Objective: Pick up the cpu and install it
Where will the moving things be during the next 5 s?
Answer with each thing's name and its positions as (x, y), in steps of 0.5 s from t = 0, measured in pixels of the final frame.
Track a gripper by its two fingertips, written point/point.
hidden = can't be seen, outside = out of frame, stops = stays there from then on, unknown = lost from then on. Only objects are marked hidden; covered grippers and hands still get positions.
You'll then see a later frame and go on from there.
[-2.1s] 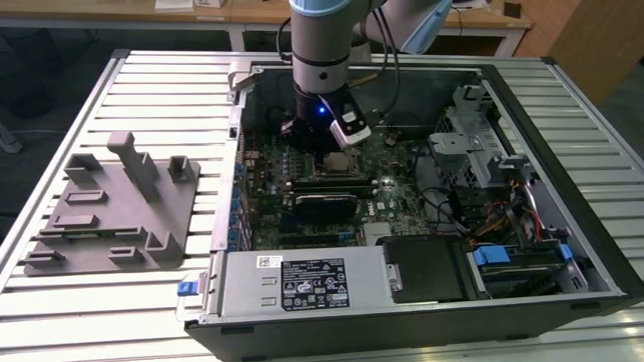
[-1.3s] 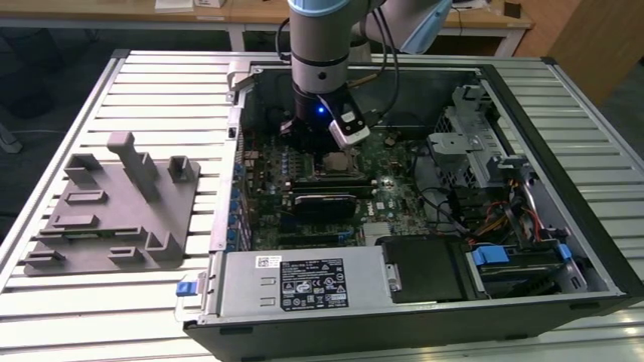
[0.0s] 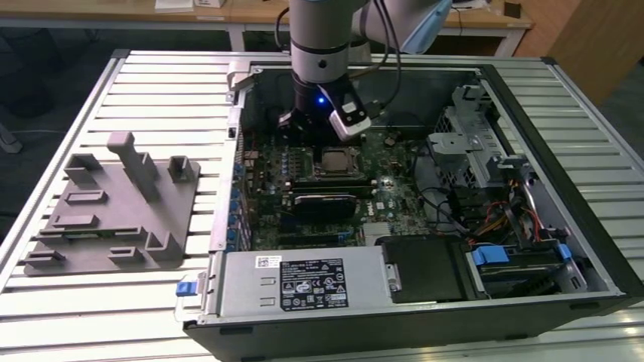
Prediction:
gripper: (318, 162)/(318, 162) (318, 161)/(318, 161) (320, 161)/(320, 161) (328, 161)/(327, 161) (335, 160)/(335, 160) (338, 160)/(338, 160) (339, 157)/(338, 157) (339, 153)/(339, 153) stops

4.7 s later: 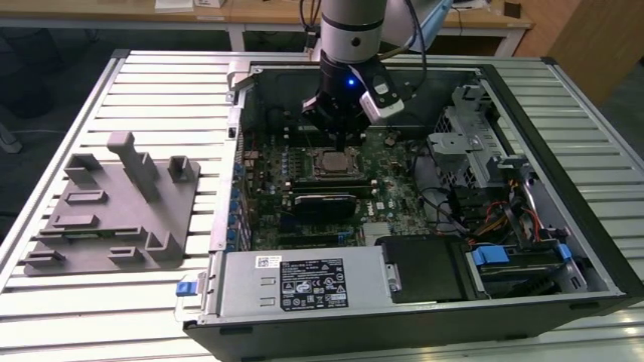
gripper: (340, 150)/(339, 150) (340, 150)/(339, 150) (336, 150)/(336, 150) (330, 150)/(330, 150) (324, 150)/(324, 150) (318, 150)/(318, 150) (313, 150)/(312, 150) (308, 151)/(307, 151) (301, 151)/(301, 151) (298, 148)/(298, 148) (297, 142)/(297, 142)

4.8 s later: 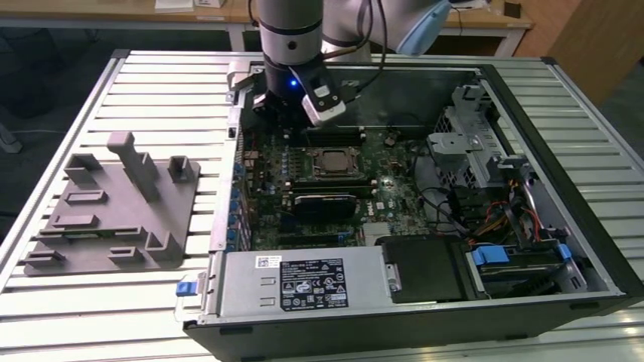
metal CPU socket lever: (308, 140) (308, 140) (308, 140) (309, 139) (309, 139) (310, 139) (315, 139) (322, 140) (330, 141) stops
gripper: (298, 144)/(297, 144) (296, 140)/(296, 140) (295, 135)/(295, 135) (294, 131)/(294, 131) (294, 131)/(294, 131) (299, 131)/(299, 131) (307, 131)/(307, 131) (315, 130)/(315, 130) (319, 130)/(318, 130) (322, 131)/(321, 131) (325, 132)/(325, 132)

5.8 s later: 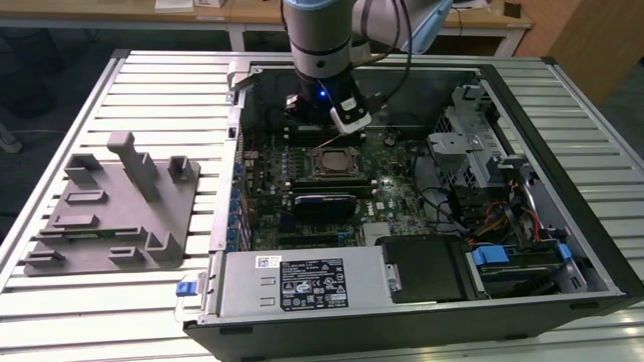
gripper: (327, 136)/(327, 136) (328, 139)/(328, 139) (329, 141)/(329, 141) (330, 142)/(330, 142) (332, 141)/(332, 141) stops

